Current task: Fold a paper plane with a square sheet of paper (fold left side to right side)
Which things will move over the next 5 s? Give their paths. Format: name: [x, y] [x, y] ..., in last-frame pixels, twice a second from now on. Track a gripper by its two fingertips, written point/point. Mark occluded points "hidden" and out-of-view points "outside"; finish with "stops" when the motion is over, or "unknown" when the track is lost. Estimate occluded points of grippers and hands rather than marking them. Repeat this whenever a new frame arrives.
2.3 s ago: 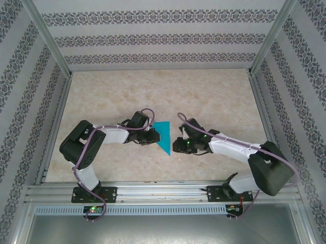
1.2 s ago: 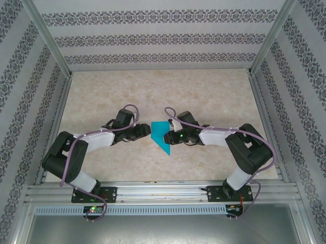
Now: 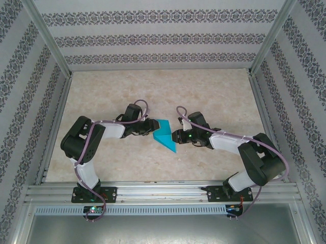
robot's left gripper: [157, 129]/[160, 127] [160, 128]/[162, 126] [160, 127]/[162, 126] [159, 128]/[161, 126] [159, 126]/[161, 125] [159, 126]/[161, 125] [159, 126]/[161, 125] [159, 127]/[161, 126] [159, 127]/[161, 125] [146, 125]/[150, 122] [139, 128]/[143, 125]
robot's right gripper: [172, 137]/[174, 137] [177, 132]/[185, 131] [182, 133]/[195, 131] [171, 146]/[185, 139] [164, 147]/[174, 142] [165, 146]/[173, 141] [166, 144]/[172, 141] [167, 143]/[171, 141] [169, 143]/[170, 143] [168, 144]/[169, 144] [165, 144]/[166, 144]

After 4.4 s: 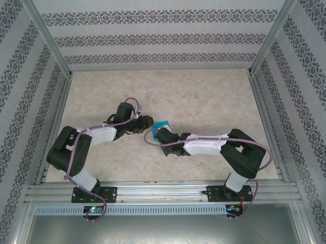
robot's left gripper: [151, 126]/[155, 123] [139, 127]/[143, 124] [142, 133]/[146, 130] [150, 135]/[154, 132] [155, 134]/[159, 132] stops
robot's right gripper: [169, 144]/[169, 144] [166, 144]/[166, 144] [164, 145]/[164, 145] [163, 146]/[163, 146] [163, 146]/[163, 146] [163, 145]/[163, 145] [162, 145]/[164, 145] [163, 137]/[167, 137] [164, 139]/[168, 140] [159, 140]/[163, 141] [159, 140]/[161, 141]

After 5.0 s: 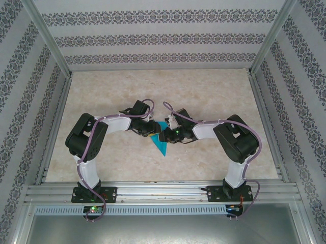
robot's left gripper: [155, 134]/[160, 133] [155, 134]/[160, 133] [155, 134]/[160, 133] [155, 134]/[160, 133] [155, 134]/[160, 133] [155, 134]/[160, 133] [155, 134]/[160, 133] [155, 134]/[161, 132] [155, 129]/[163, 126] [163, 136]/[164, 136] [162, 138]/[163, 137]
robot's right gripper: [159, 140]/[161, 141] [162, 137]/[166, 138] [162, 137]/[164, 138] [163, 137]/[163, 137] [166, 137]/[166, 137] stops

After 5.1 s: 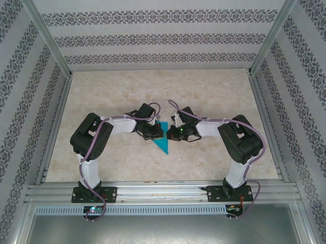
robot's right gripper: [167, 139]/[167, 139] [167, 138]/[167, 138] [168, 133]/[172, 133] [166, 144]/[166, 144] [164, 148]/[164, 148] [164, 149]/[164, 149] [164, 151]/[165, 151] [165, 153]/[165, 153] [165, 153]/[165, 153] [165, 153]/[165, 153] [167, 156]/[167, 156]

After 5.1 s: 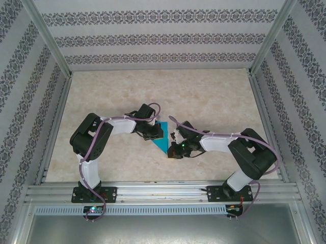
robot's left gripper: [162, 138]/[163, 137] [162, 138]/[163, 137] [162, 138]/[163, 137] [162, 138]/[163, 137] [161, 135]/[161, 135] [165, 139]/[165, 139] [165, 140]/[165, 140] [164, 139]/[165, 138] [157, 127]/[158, 127] [155, 122]/[155, 121] [149, 116]/[150, 116]
robot's right gripper: [168, 157]/[168, 157] [166, 149]/[166, 149] stops

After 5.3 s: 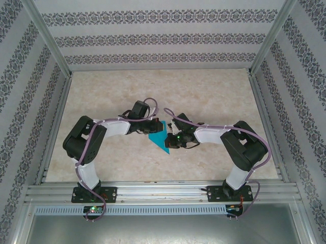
robot's left gripper: [163, 129]/[163, 129] [161, 133]/[162, 133] [161, 132]/[162, 132] [161, 132]/[161, 132] [161, 132]/[161, 131] [161, 131]/[161, 131] [161, 131]/[161, 131] [161, 131]/[161, 131] [161, 131]/[162, 131] [144, 117]/[150, 116] [130, 125]/[139, 123]
robot's right gripper: [166, 147]/[166, 147] [168, 147]/[168, 147] [163, 144]/[164, 144] [164, 144]/[164, 144] [167, 146]/[168, 146] [170, 148]/[170, 148] [171, 149]/[171, 149] [173, 152]/[173, 152] [175, 146]/[180, 146] [166, 135]/[172, 135] [162, 132]/[165, 131]

